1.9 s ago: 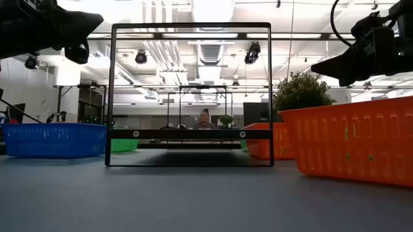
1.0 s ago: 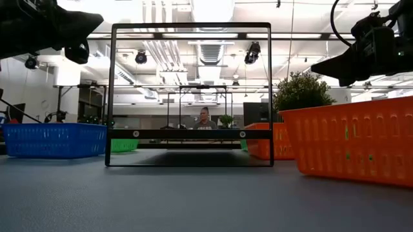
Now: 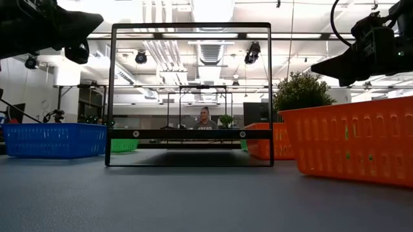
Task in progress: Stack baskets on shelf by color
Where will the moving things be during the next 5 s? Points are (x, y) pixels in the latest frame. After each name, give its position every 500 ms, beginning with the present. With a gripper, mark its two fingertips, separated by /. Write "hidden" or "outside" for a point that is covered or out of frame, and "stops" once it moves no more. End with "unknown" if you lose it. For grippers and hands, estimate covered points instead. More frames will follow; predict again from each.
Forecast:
robot's left gripper: (103, 24)/(103, 24) (103, 24)/(103, 24) (103, 24)/(103, 24) (101, 10)/(101, 10) (101, 10)/(101, 10) (108, 21)/(108, 21) (101, 2)/(101, 2) outside outside stops
robot's right gripper: (312, 79)/(312, 79) (312, 79)/(312, 79) (312, 79)/(312, 79) (314, 71)/(314, 71) (312, 49)/(312, 49) (305, 29)/(305, 29) (277, 15)/(277, 15) (264, 33)/(264, 33) (274, 35)/(274, 35) (285, 52)/(285, 52) (271, 70)/(276, 72)

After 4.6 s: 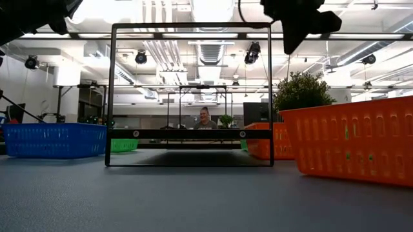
green plastic basket: (269, 140) (269, 140) (269, 140) (269, 140) (269, 140) (267, 138) (258, 126) (249, 115) (232, 104) (205, 100) (194, 107)
robot's right gripper: (287, 55)/(287, 56) (261, 76)/(267, 78) (236, 114)/(245, 116) (239, 120)/(246, 120) (239, 126)/(246, 125) (241, 132)/(246, 131) (244, 131)/(244, 131) (248, 101)/(248, 101) (234, 80)/(234, 80) (213, 81)/(213, 81) (205, 92)/(205, 92)

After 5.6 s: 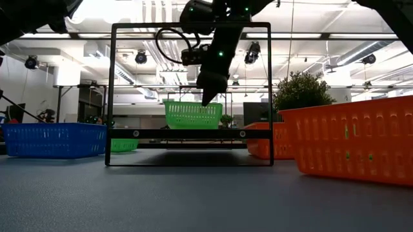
robot's left gripper: outside outside outside (103, 1)/(103, 1) (129, 12)/(129, 12) (145, 56)/(145, 56) (155, 93)/(155, 93) (166, 109)/(166, 109) (169, 118)/(169, 118) (171, 99)/(171, 99) (145, 81)/(145, 81)
robot's right gripper: (205, 104)/(205, 104) (205, 106)/(206, 104) (203, 84)/(203, 83) (205, 43)/(205, 43) (236, 36)/(236, 37) (260, 26)/(260, 26) (262, 27)/(261, 27) (262, 28)/(261, 29) (262, 31)/(262, 31) (262, 33)/(262, 33) (263, 37)/(263, 37)

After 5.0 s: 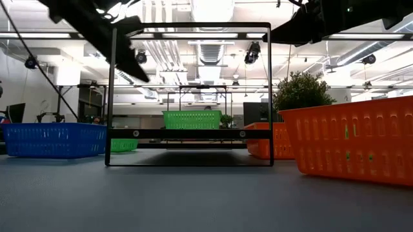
blue plastic basket: (56, 140) (56, 140) (56, 140) (56, 140) (56, 140) (59, 132) (63, 120) (108, 92) (154, 85) (171, 103) (174, 117)
black metal shelf: (190, 97) (190, 97) (190, 97) (190, 97) (190, 97) (190, 97) (190, 97) (190, 97) (195, 97) (207, 98) (207, 98)
robot's left gripper: (145, 81)/(145, 81) (130, 86)/(130, 86) (110, 80)/(113, 73) (81, 113)/(83, 111) (57, 109)/(45, 106) (47, 128)/(35, 128) (44, 121)/(44, 121) (112, 56)/(112, 56) (158, 81)/(158, 81) (172, 86)/(172, 86) (166, 69)/(163, 68)

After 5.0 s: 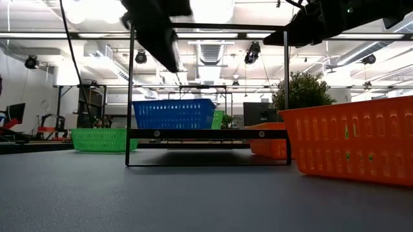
blue plastic basket: (174, 117) (174, 117) (195, 117) stops
robot's left gripper: (172, 71)/(169, 70) (126, 103)/(126, 103) (152, 101)/(152, 101) (150, 102)/(150, 102) (155, 105)/(155, 106) (161, 110)/(161, 110) (165, 112)/(165, 112) (166, 92)/(167, 92) (160, 54)/(160, 54) (160, 52)/(160, 52) (162, 45)/(162, 45)
robot's right gripper: (264, 40)/(263, 40) (264, 40)/(263, 40) (264, 40)/(263, 41) (264, 41)/(263, 41) (264, 41)/(264, 41) (264, 44)/(264, 44) (264, 44)/(264, 44) (264, 44)/(264, 44) (265, 45)/(264, 45) (271, 29)/(270, 31) (311, 59)/(312, 61)

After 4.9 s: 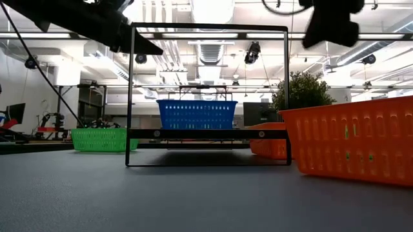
orange plastic basket: (290, 140) (290, 140) (290, 140) (290, 140) (294, 140) (296, 111) (315, 68) (312, 36) (305, 59) stops
robot's left gripper: (160, 50)/(160, 50) (163, 36)/(163, 36) (162, 38)/(162, 38) (162, 40)/(162, 40) (162, 40)/(162, 40) (162, 41)/(162, 41) (162, 41)/(162, 41) (161, 41)/(161, 41) (162, 43)/(162, 43) (162, 43)/(162, 43) (162, 47)/(163, 46)
robot's right gripper: (305, 50)/(306, 52) (323, 77)/(326, 80) (317, 97)/(309, 98) (308, 130)/(301, 129) (305, 137)/(304, 137) (308, 101)/(307, 101) (358, 50)/(358, 50) (360, 30)/(360, 30) (349, 61)/(349, 61) (365, 58)/(365, 58) (347, 71)/(347, 71)

